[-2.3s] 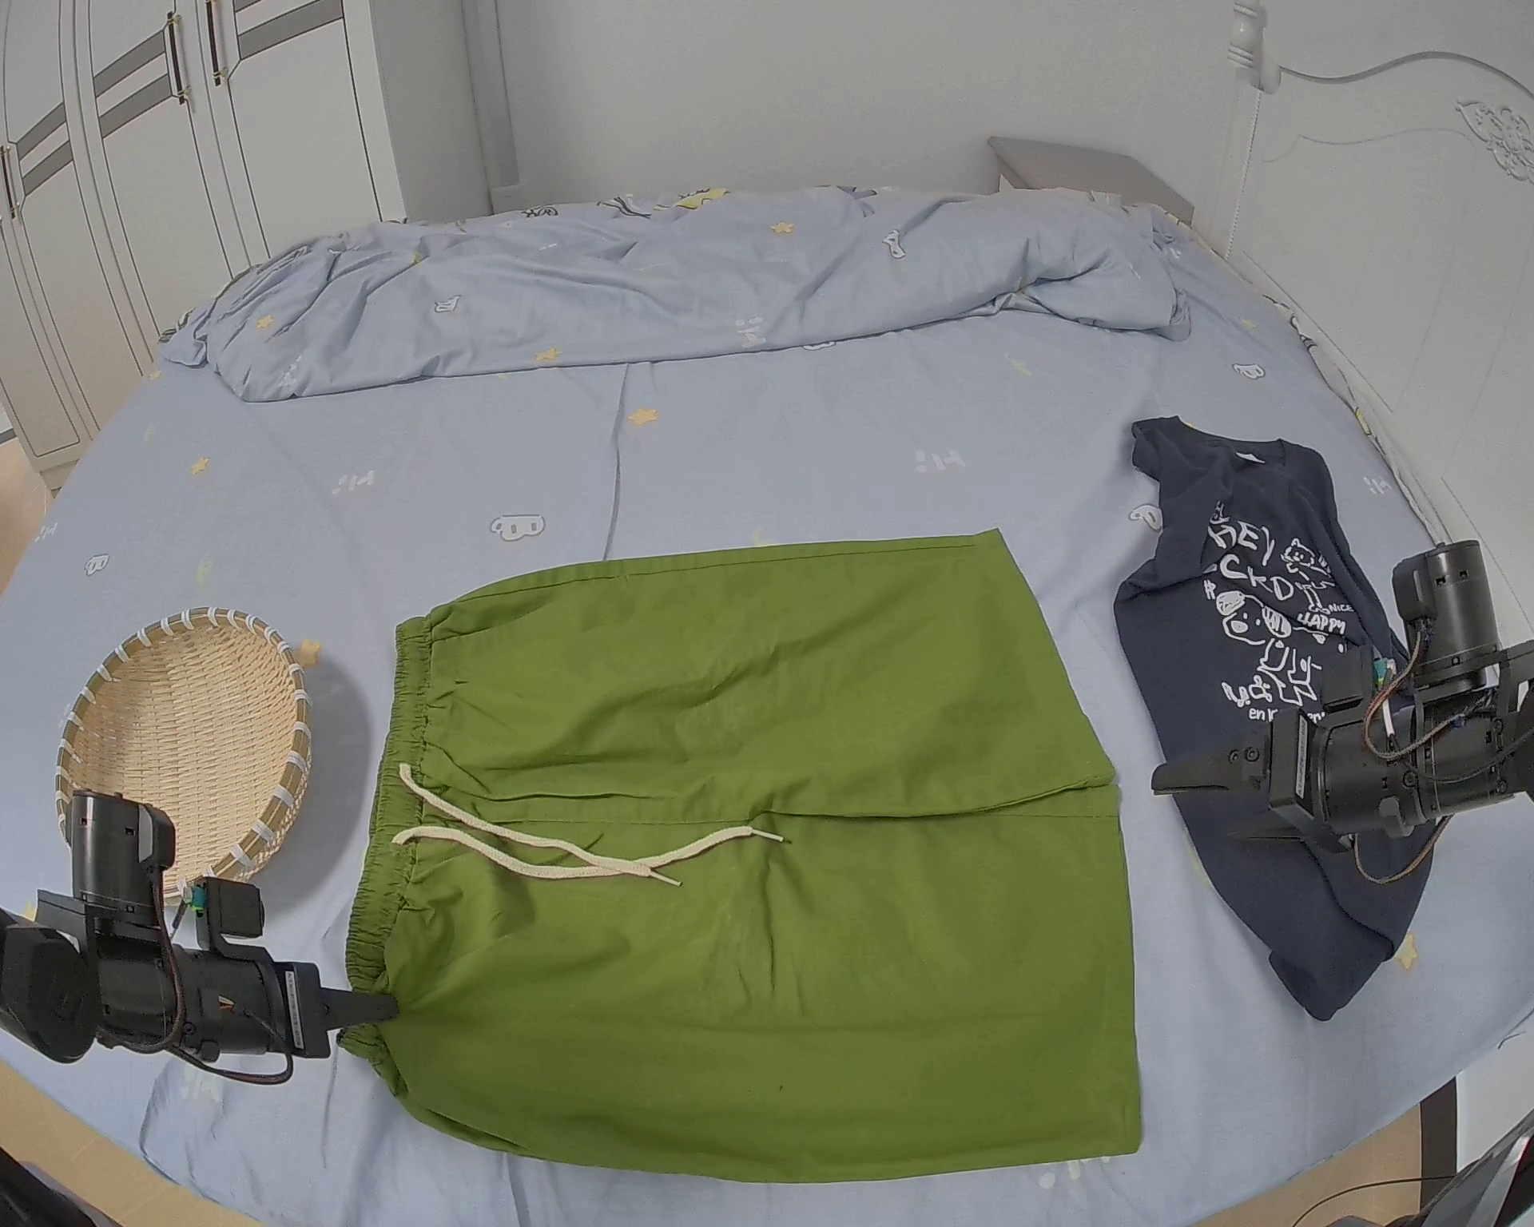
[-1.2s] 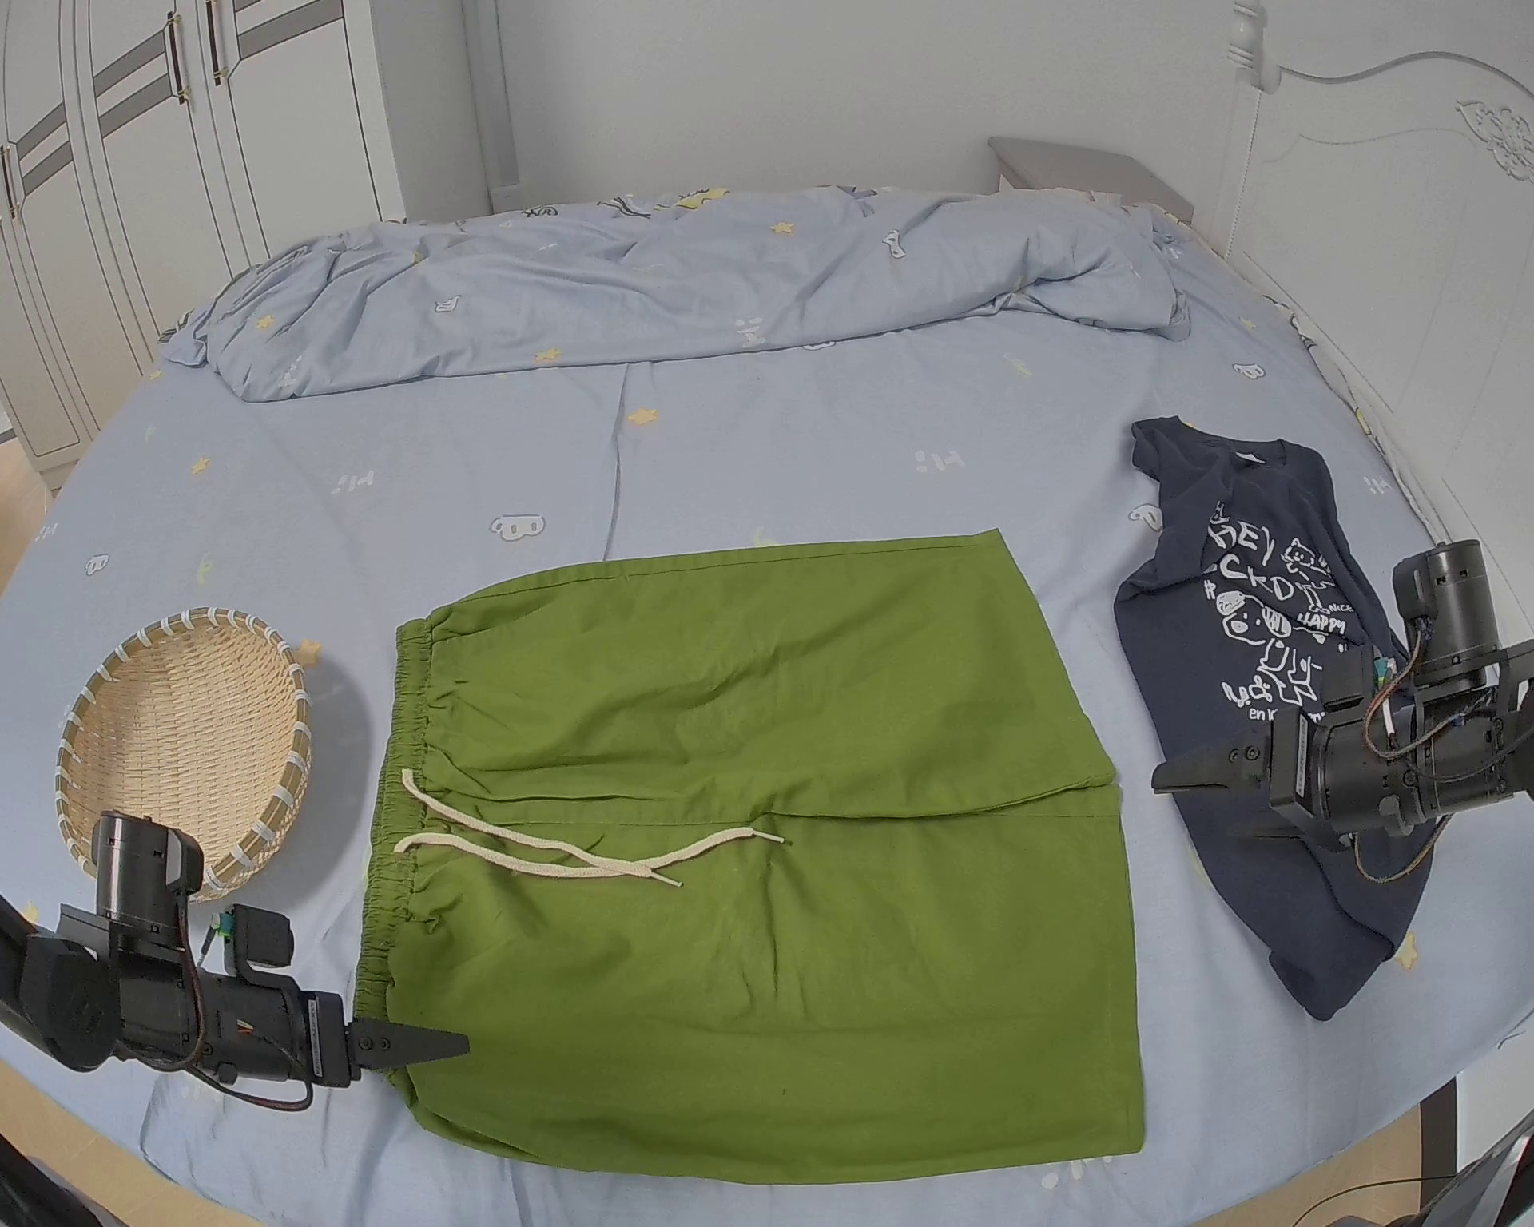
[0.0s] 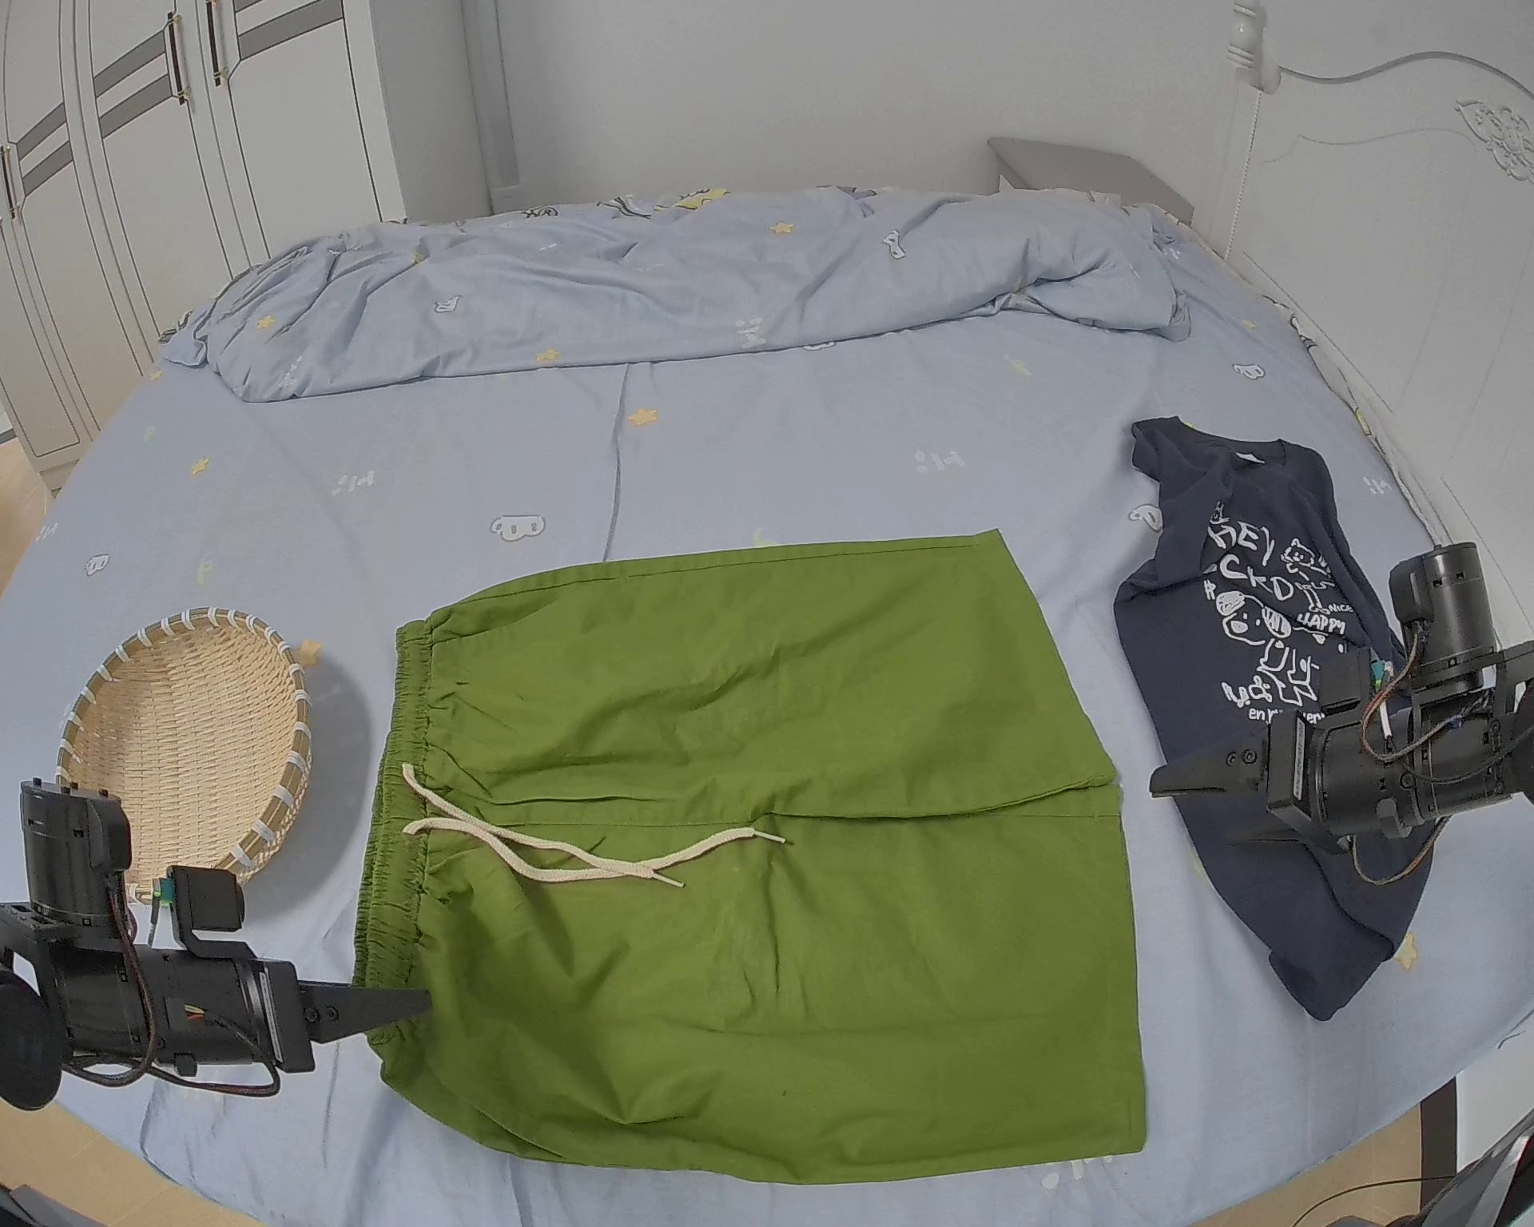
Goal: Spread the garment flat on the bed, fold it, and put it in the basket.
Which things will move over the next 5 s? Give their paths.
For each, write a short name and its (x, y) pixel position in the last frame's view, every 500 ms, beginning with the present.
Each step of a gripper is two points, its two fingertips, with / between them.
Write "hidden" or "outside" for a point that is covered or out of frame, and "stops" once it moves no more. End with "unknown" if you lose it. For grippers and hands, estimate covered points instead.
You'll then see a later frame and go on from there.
green shorts: (760, 865) (762, 869) (762, 874) (760, 872) (760, 872) (760, 872) (761, 873) (765, 872) (766, 842) (758, 750) (753, 673)
robot's left gripper: (383, 987)/(426, 995) (400, 999)/(407, 1001) (363, 1023)/(370, 1021) (346, 1013)/(354, 1011) (356, 1016)/(364, 1014) (361, 1011)/(369, 1009) (362, 1012)/(371, 1010) (361, 1012)/(370, 1010) (350, 949)/(358, 944) (330, 703)/(338, 694) (373, 575)/(380, 566)
robot's right gripper: (1155, 785)/(1229, 828) (1155, 788)/(1228, 831) (1126, 915)/(1205, 934) (1123, 1055)/(1191, 1063) (1102, 1115)/(1165, 1113) (1075, 1133)/(1133, 1123) (1072, 1131)/(1118, 1123) (1129, 1132)/(1133, 1132) (1139, 1034)/(1143, 1035) (1143, 638)/(1148, 641) (1068, 496)/(1074, 498)

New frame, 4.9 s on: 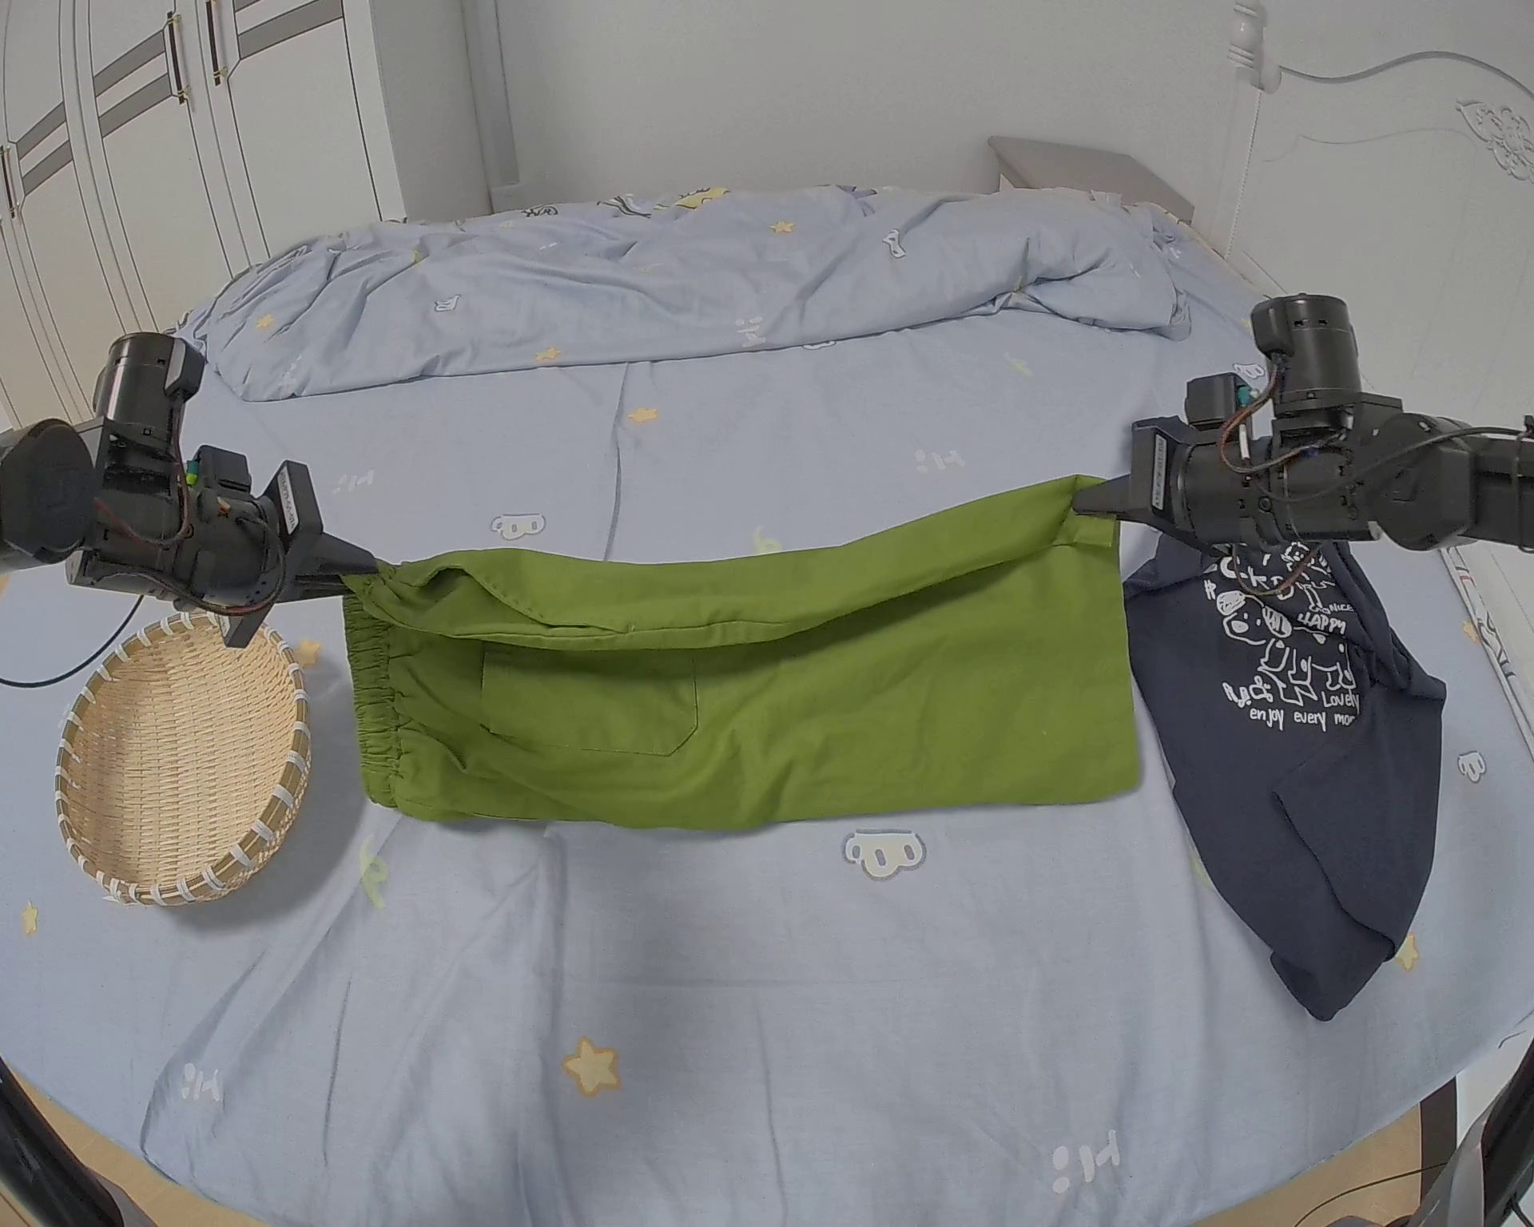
robot's left gripper: (366, 571)/(373, 562) (368, 609)/(375, 601) (382, 652)/(389, 644) (389, 661)/(396, 653) (396, 681)/(471, 596) (434, 632)/(504, 539) (441, 604)/(499, 511) (419, 618)/(484, 529) (358, 677)/(436, 615) (387, 701)/(464, 642) (393, 722)/(457, 657)
robot's right gripper: (1078, 503)/(1084, 506) (1041, 484)/(1047, 486) (1027, 535)/(1033, 537) (1018, 550)/(1026, 552) (971, 549)/(1056, 577) (989, 587)/(1071, 630) (1041, 547)/(1119, 600) (1052, 568)/(1118, 621) (1084, 561)/(1137, 623) (1076, 568)/(1129, 629) (1075, 570)/(1128, 632)

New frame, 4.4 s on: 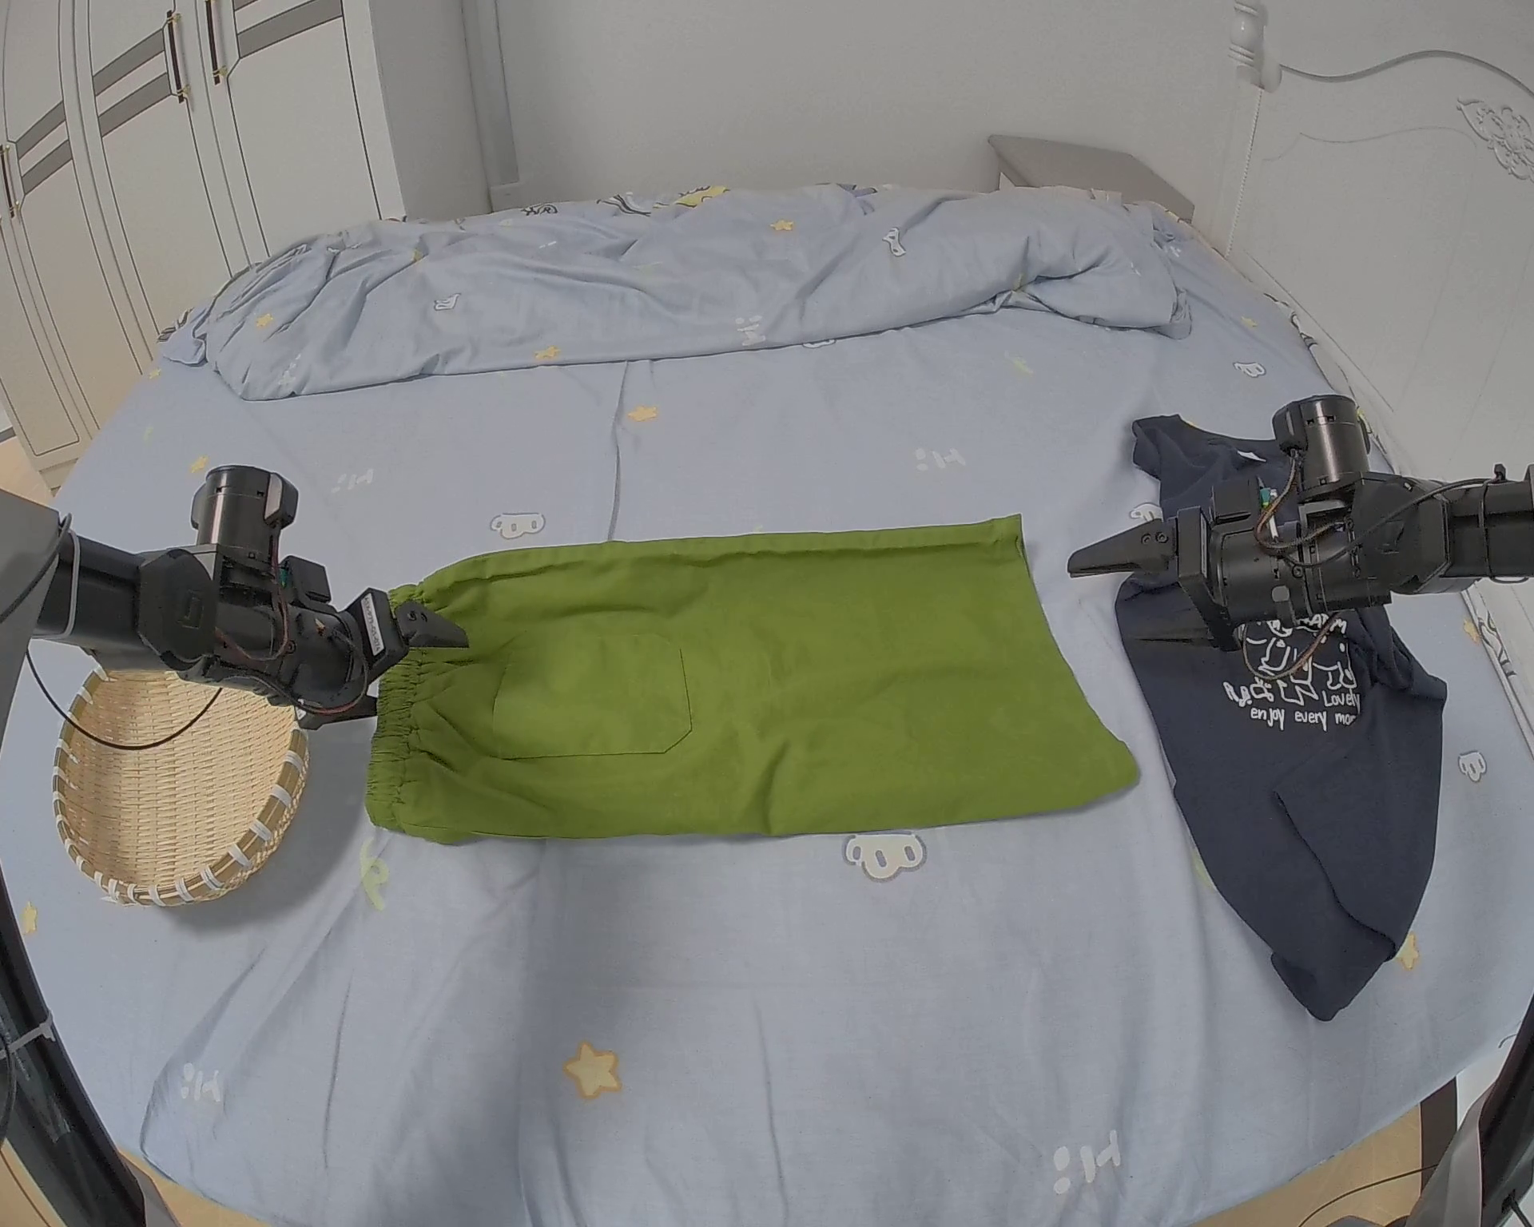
green shorts: (741, 685) (740, 685) (739, 685) (738, 685) (734, 683) (729, 681) (724, 678) (723, 678) (722, 680) (725, 706) (729, 808)
robot's left gripper: (384, 697)/(463, 638) (391, 718)/(456, 654) (413, 731)/(471, 664) (440, 708)/(448, 699) (430, 675)/(439, 664) (428, 668)/(437, 656) (428, 668)/(437, 656) (426, 666)/(435, 655) (425, 665)/(434, 654) (416, 678)/(425, 666) (386, 767)/(396, 755)
robot's right gripper: (1075, 568)/(1129, 629) (1075, 570)/(1129, 632) (1076, 571)/(1129, 633) (1077, 571)/(1130, 632) (1075, 632)/(1131, 689) (1045, 701)/(1104, 745) (1026, 722)/(1085, 764) (1021, 724)/(1081, 766) (1053, 737)/(1057, 740) (1083, 728)/(1088, 733) (1123, 867)/(1128, 871)

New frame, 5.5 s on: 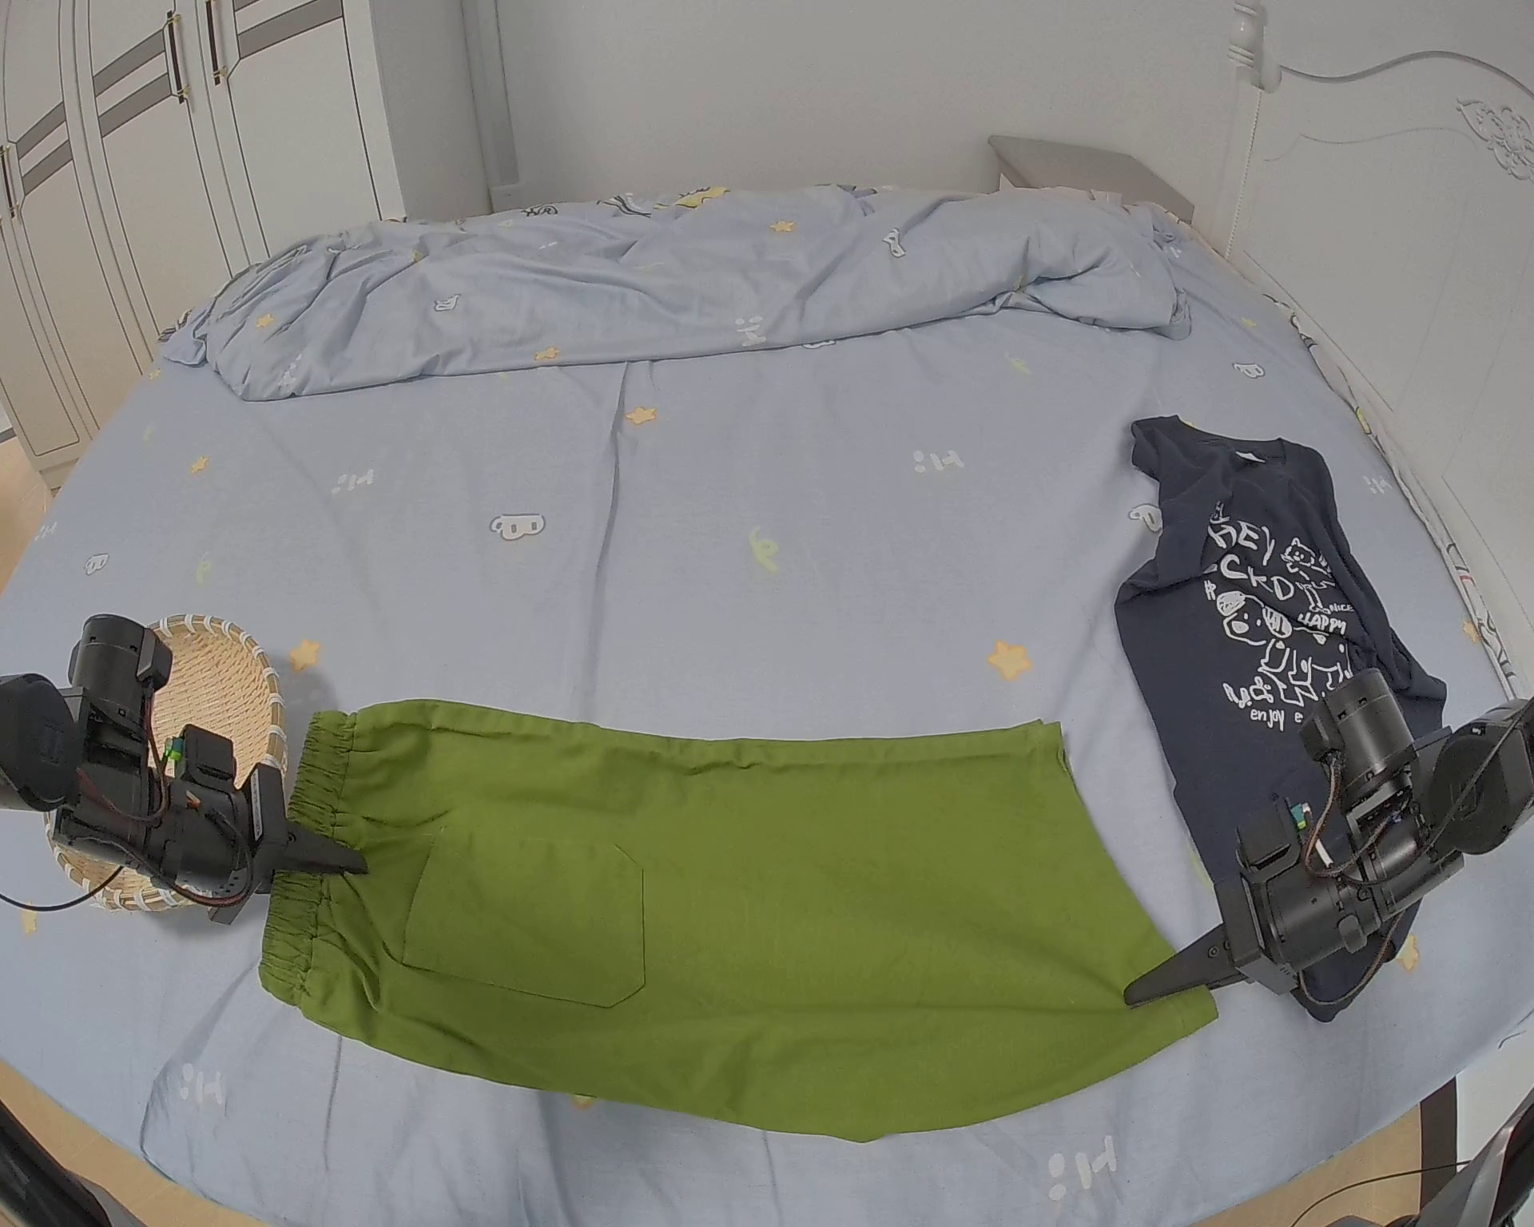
green shorts: (717, 915) (686, 925) (592, 913) (591, 912) (668, 902) (736, 926) (761, 940) (786, 954) stops
robot's left gripper: (351, 871)/(361, 860) (328, 864)/(339, 854) (225, 809)/(236, 799) (261, 784)/(275, 772) (484, 733)/(509, 720) (718, 785)/(749, 774) (828, 828)/(868, 813) (835, 865)/(1011, 773) (594, 854)/(726, 776) (531, 890)/(625, 840) (553, 899)/(650, 856)
robot's right gripper: (1131, 998)/(1136, 1000) (1112, 959)/(1171, 987) (1119, 831)/(1175, 885) (1113, 832)/(1170, 885) (1113, 831)/(1169, 884) (1112, 834)/(1169, 887) (1114, 836)/(1176, 885) (1115, 835)/(1177, 885) stops

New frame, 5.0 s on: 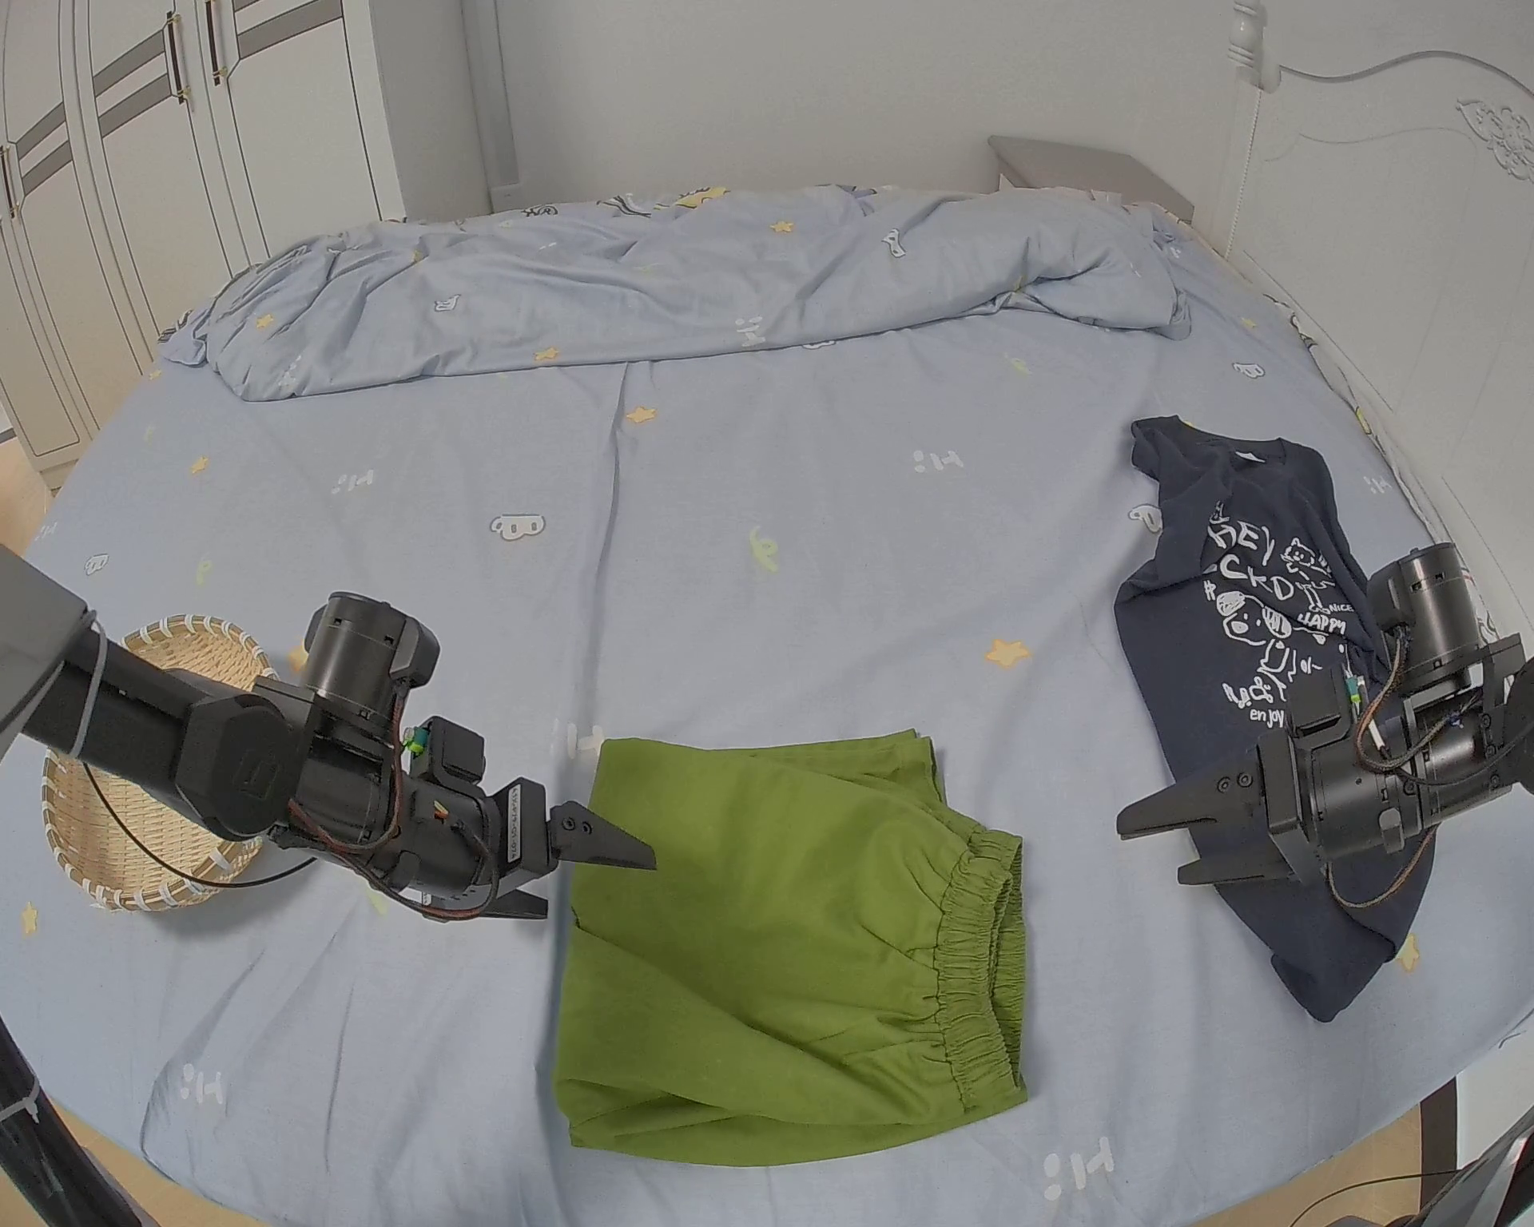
green shorts: (786, 954) (786, 954) (786, 954) (786, 954) (792, 954) (736, 928) (665, 896) (594, 864) (572, 854) (582, 888) (554, 871)
woven basket: (165, 762) (165, 762) (165, 762) (165, 762) (165, 762) (165, 762) (165, 762) (165, 762) (221, 772) (298, 784) (310, 794)
robot's left gripper: (553, 899)/(650, 856) (562, 917)/(664, 884) (604, 941)/(700, 925) (607, 949)/(702, 932) (666, 966)/(758, 949) (652, 929)/(660, 926) (559, 826)/(567, 820) (506, 787)/(514, 779) (499, 772)/(506, 764) (521, 818)/(529, 814) (507, 820)/(519, 825)

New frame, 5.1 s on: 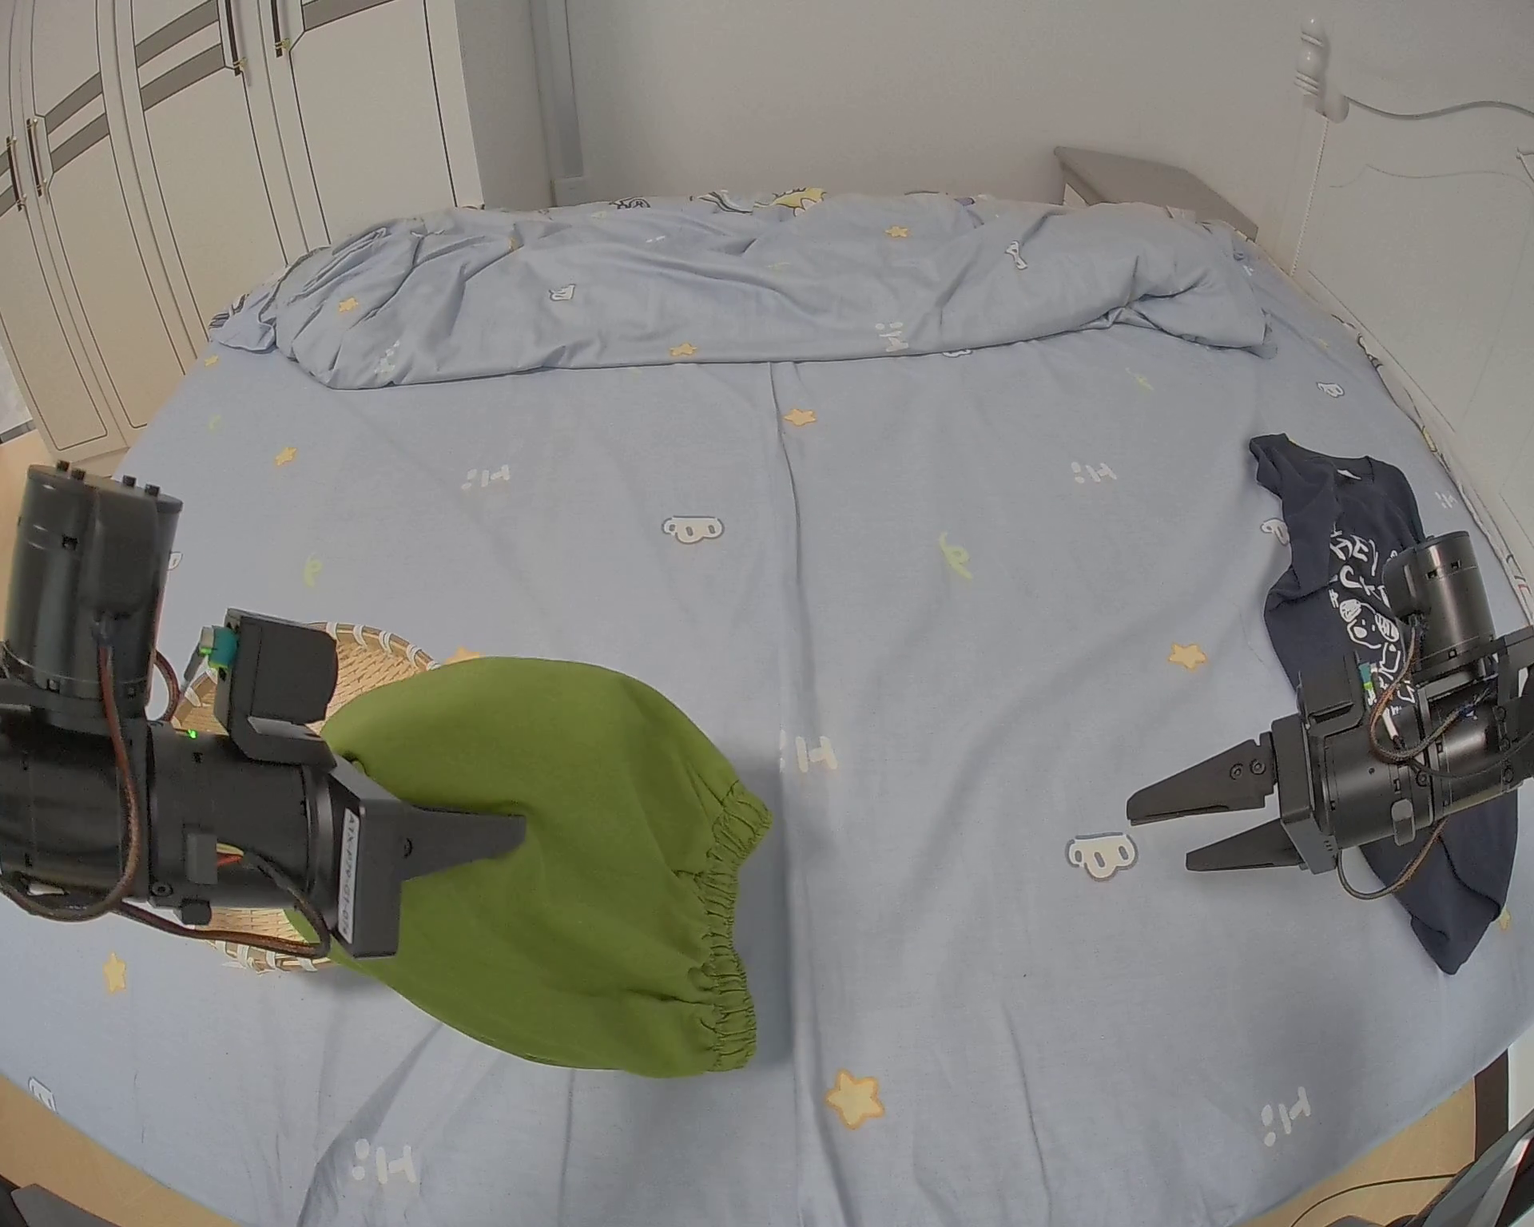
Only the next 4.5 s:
green shorts: (547, 865) (459, 794) (371, 723) (321, 716) (321, 782) (324, 799) (336, 798) stops
robot's left gripper: (507, 811)/(518, 818) (409, 675)/(418, 682) (242, 539)/(247, 540) (217, 616)/(223, 614) (226, 751)/(231, 747) (286, 804)/(294, 801) (224, 763)/(304, 727) (131, 693)/(214, 656) (56, 820)/(139, 865) (116, 1078)/(228, 1204)
robot's right gripper: (1132, 813)/(1189, 860) (1144, 802)/(1198, 848) (1148, 798)/(1201, 845) (1151, 795)/(1204, 841) (1154, 797)/(1205, 842) (1157, 795)/(1207, 839) (1159, 792)/(1209, 836) (1175, 798)/(1224, 835) (1391, 914)/(1388, 862) (1475, 1136)/(1495, 1027)

